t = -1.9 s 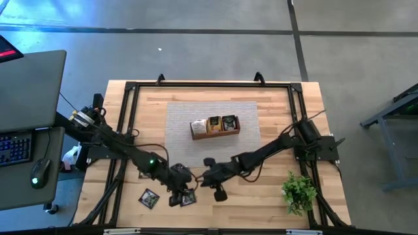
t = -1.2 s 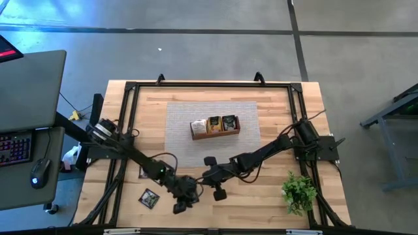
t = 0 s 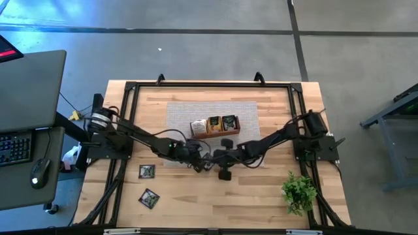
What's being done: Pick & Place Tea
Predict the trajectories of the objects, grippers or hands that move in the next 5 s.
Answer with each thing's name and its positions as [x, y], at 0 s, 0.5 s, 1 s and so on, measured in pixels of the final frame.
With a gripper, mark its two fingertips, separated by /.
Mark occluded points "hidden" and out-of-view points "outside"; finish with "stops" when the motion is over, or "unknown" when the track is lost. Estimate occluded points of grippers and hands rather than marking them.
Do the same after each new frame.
dark tea packet: [207, 163] [208, 164] [207, 164] [206, 164] [214, 150] [225, 132] hidden hidden hidden hidden [229, 122]
robot's left gripper: [198, 155]/[202, 159] [203, 161]/[206, 164] [206, 162]/[209, 165] [206, 161]/[209, 164] [209, 161]/[209, 161] [225, 124]/[225, 124] [233, 123]/[234, 123] [230, 119]/[231, 119] [230, 117]/[234, 121] [212, 109]/[216, 114] [174, 144]/[178, 149]
robot's right gripper: [215, 162]/[215, 162] [216, 161]/[216, 161] [215, 161]/[215, 161] [213, 163]/[213, 163] [214, 157]/[214, 156] [239, 127]/[239, 127] [243, 124]/[243, 124] [242, 125]/[243, 124] [242, 125]/[242, 125] [243, 125]/[243, 125] [240, 130]/[240, 130]

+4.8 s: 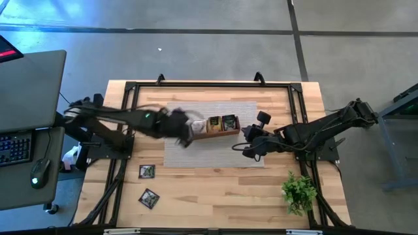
dark tea packet: [147, 171] hidden hidden [161, 185] hidden hidden hidden hidden hidden hidden hidden
robot's left gripper: [183, 122]/[188, 127] [154, 166]/[159, 170] [152, 175]/[158, 178] [174, 172]/[179, 173] [193, 171]/[197, 175] [194, 170]/[197, 175] [192, 171]/[195, 176] [190, 171]/[194, 176] [190, 171]/[194, 176] [190, 171]/[194, 176] [176, 167]/[180, 172]
robot's right gripper: [242, 129]/[242, 129] [238, 140]/[238, 139] [238, 147]/[238, 147] stops

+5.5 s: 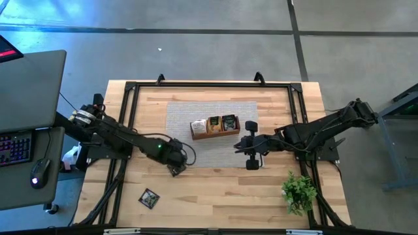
dark tea packet: [176, 168] [176, 171] [181, 173] [188, 177] [191, 180] [191, 180] [190, 178] [189, 177] [189, 177] [190, 176] [192, 173]
robot's left gripper: [171, 156]/[175, 161] [171, 161]/[175, 166] [173, 164]/[177, 168] [184, 176]/[189, 178] [173, 167]/[178, 171] [177, 166]/[182, 169] [178, 177]/[184, 180] [179, 175]/[185, 177] [184, 173]/[190, 176] [186, 173]/[188, 175] [187, 172]/[187, 172]
robot's right gripper: [235, 147]/[235, 146] [230, 157]/[230, 156] [205, 173]/[205, 173] [200, 175]/[200, 175] [210, 168]/[210, 168] [205, 173]/[205, 173] [199, 184]/[199, 184] [198, 177]/[198, 177] [196, 178]/[196, 178] stops

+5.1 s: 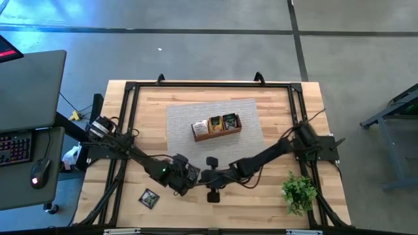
dark tea packet: [192, 173] [211, 146] [227, 122] stops
dark tea packet: [149, 198] [149, 198] [149, 198] [149, 198] [149, 198] hidden hidden hidden hidden [210, 174] [213, 175]
robot's left gripper: [188, 171]/[188, 171] [206, 147]/[206, 147] [227, 119]/[227, 119] [230, 118]/[230, 118] [228, 117]/[232, 120] [203, 117]/[208, 122] [165, 177]/[168, 183] [148, 197]/[150, 203] [161, 195]/[165, 199] [204, 170]/[208, 173] [211, 161]/[214, 164]
robot's right gripper: [198, 181]/[198, 181] [235, 149]/[235, 149] [250, 142]/[250, 142] [251, 140]/[251, 140] [250, 140]/[250, 140] [246, 146]/[247, 146] [228, 166]/[228, 166] [217, 174]/[217, 174] [216, 174]/[216, 174] [216, 174]/[216, 174] [224, 178]/[224, 178]

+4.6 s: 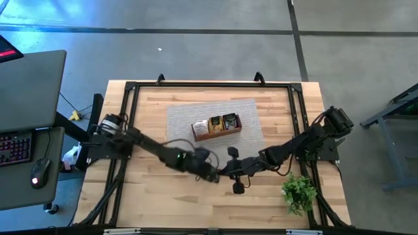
dark tea packet: [210, 174] [214, 175] [211, 174] [210, 171] [209, 170] [209, 169] [208, 170] [208, 170] [208, 169] [208, 170] [214, 163]
robot's right gripper: [217, 175]/[217, 175] [222, 183]/[222, 182] [218, 169]/[218, 169] [218, 173]/[218, 173] [216, 174]/[216, 174] [217, 170]/[217, 170] stops

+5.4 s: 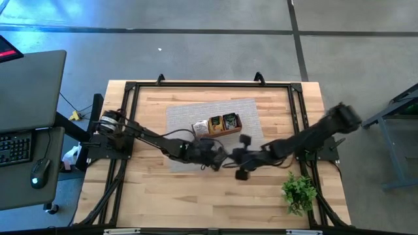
dark tea packet: [219, 157] [228, 135] [235, 117] hidden hidden hidden hidden hidden hidden hidden hidden
robot's left gripper: [217, 154]/[217, 154] [227, 121]/[227, 121] [229, 117]/[229, 117] [230, 115]/[232, 117] [230, 117]/[234, 119] [233, 125]/[235, 127] [228, 126]/[230, 129] [227, 128]/[230, 130] [228, 129]/[230, 133] [227, 128]/[231, 134] [229, 133]/[233, 138]
robot's right gripper: [227, 159]/[227, 159] [250, 135]/[250, 134] [252, 135]/[252, 134] [251, 135]/[251, 134] [251, 136]/[251, 136] [241, 146]/[241, 146] [233, 151]/[233, 151] [234, 143]/[234, 143] [233, 142]/[233, 142] [233, 142]/[233, 142] [234, 139]/[234, 139]

